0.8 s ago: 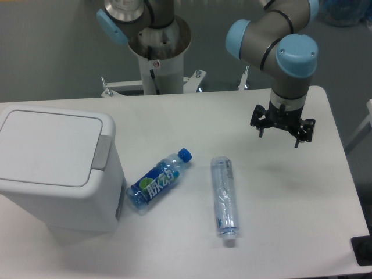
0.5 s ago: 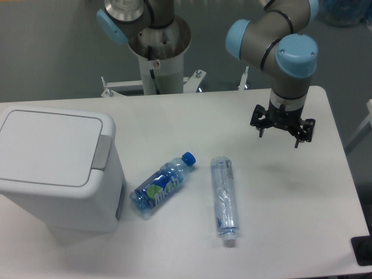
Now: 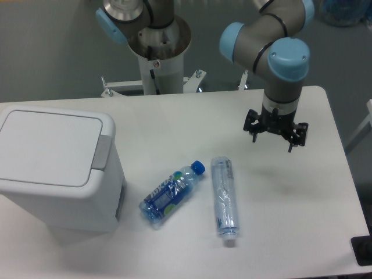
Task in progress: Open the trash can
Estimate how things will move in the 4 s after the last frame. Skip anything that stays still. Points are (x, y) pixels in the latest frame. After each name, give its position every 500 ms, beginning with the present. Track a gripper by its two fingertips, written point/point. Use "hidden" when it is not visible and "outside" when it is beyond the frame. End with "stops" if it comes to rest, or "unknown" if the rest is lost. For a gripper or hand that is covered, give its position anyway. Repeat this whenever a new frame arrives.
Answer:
white trash can lid: (48, 148) (48, 148) (48, 148) (48, 148) (48, 148) (46, 146) (34, 140) (16, 132) (6, 128)
blue-labeled plastic bottle: (172, 193) (177, 198) (171, 193) (166, 188) (160, 183) (161, 183) (166, 188) (172, 193) (175, 196)
gripper: (286, 150)/(254, 140) (261, 166)/(224, 162) (208, 160)/(168, 155) (192, 160)/(149, 157) (162, 164)/(119, 159) (151, 164)/(109, 158) (150, 164)/(108, 159) (160, 164)/(114, 158) (259, 159)/(214, 157)

